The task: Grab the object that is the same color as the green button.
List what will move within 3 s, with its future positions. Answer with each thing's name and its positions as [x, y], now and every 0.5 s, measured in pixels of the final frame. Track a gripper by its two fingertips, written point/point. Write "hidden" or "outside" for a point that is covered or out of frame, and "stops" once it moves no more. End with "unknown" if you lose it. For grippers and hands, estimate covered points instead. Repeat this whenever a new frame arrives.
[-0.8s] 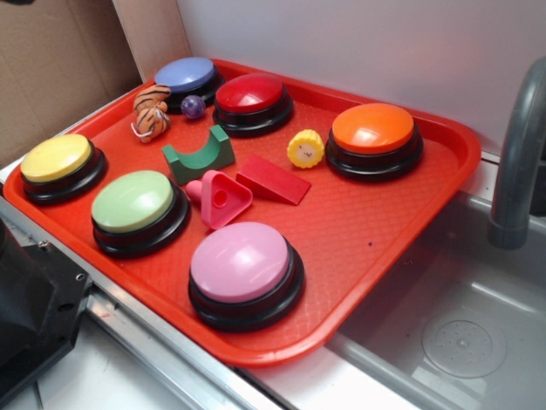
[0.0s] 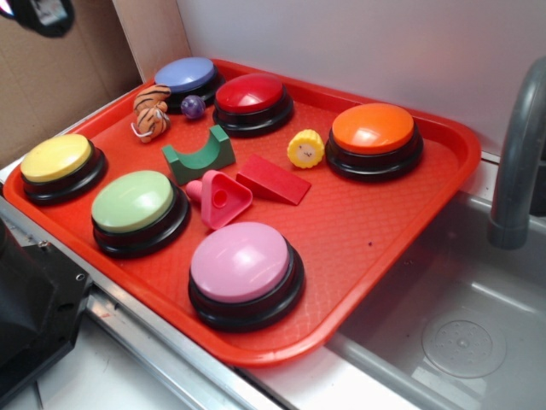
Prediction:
green arch block: [200, 157] [200, 157] [200, 157] [200, 157] [197, 158] [184, 149] [157, 118]
robot's right gripper: [35, 20]/[70, 32] [121, 67]/[159, 80] [178, 114]/[218, 127] [204, 140]/[246, 155] [213, 144]/[251, 156] [202, 140]/[236, 148] [183, 65]/[218, 72]

